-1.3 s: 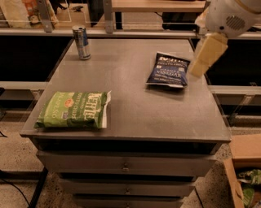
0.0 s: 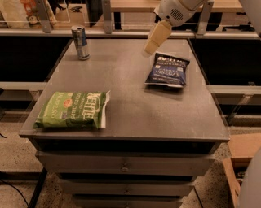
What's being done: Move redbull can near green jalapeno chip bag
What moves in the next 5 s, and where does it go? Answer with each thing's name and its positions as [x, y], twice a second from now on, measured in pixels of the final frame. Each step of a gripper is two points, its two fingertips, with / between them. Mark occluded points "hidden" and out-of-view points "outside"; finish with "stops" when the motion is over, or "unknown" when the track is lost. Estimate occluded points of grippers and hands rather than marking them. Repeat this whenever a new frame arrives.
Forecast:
robot gripper with yellow fingers: [145, 55]/[155, 11] [132, 47]/[140, 19] [120, 39]/[128, 19] [106, 40]/[115, 20] [98, 42]/[107, 22] [92, 45]/[101, 25] [84, 50]/[93, 30] [81, 49]/[90, 31] [79, 48]/[87, 32] [78, 52]/[86, 35] [77, 53]/[85, 36]

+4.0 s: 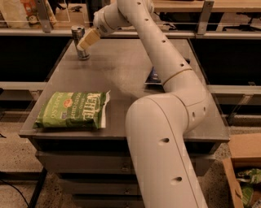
Red Bull can: [80, 43] [80, 43] [80, 43] [79, 43] [79, 43] [79, 43] [78, 43] [77, 43] [76, 43] [75, 47] [74, 50]
robot gripper with yellow fingers: [79, 48]/[87, 32] [78, 52]/[86, 35] [77, 53]/[85, 36] [75, 52]/[83, 35] [73, 51]/[81, 35] [73, 51]/[80, 36] [73, 50]/[78, 39] [72, 48]/[76, 41] [71, 48]/[75, 42] [70, 51]/[73, 44] [69, 54]/[72, 47]

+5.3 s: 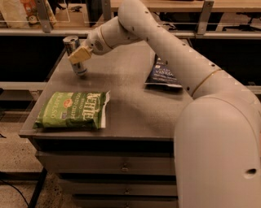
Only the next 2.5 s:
Red Bull can: [75, 56] [74, 63] [73, 69] [71, 71] stops
robot gripper with yellow fingers: [70, 61]/[73, 53] [69, 68]/[72, 60] [68, 75]/[71, 66] [66, 78]/[70, 67] [64, 79]/[70, 64] [63, 79]/[71, 61]

